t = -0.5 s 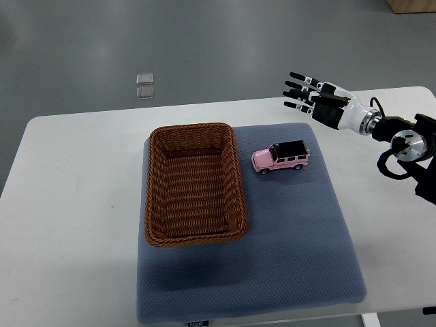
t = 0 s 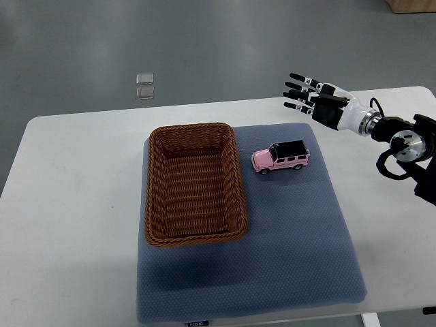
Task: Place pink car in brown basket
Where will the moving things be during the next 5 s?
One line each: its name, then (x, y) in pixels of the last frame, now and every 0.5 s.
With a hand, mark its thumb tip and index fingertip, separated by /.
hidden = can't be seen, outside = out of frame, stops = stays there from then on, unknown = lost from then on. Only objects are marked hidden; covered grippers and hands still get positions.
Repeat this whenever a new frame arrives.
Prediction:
pink toy car: (281, 157) (281, 157) (281, 157) (281, 157) (281, 157) (280, 157) (262, 152) (231, 143) (200, 134) (185, 168) (187, 189)
black and white robot hand: (311, 99)/(290, 75) (305, 117)/(281, 90) (300, 134)/(272, 105) (295, 152)/(264, 120) (290, 163)/(264, 129) (284, 167)/(265, 140) (264, 161)/(247, 140) (236, 153)/(217, 131) (208, 145)/(186, 122) (196, 175)/(172, 151) (202, 185)/(165, 150)

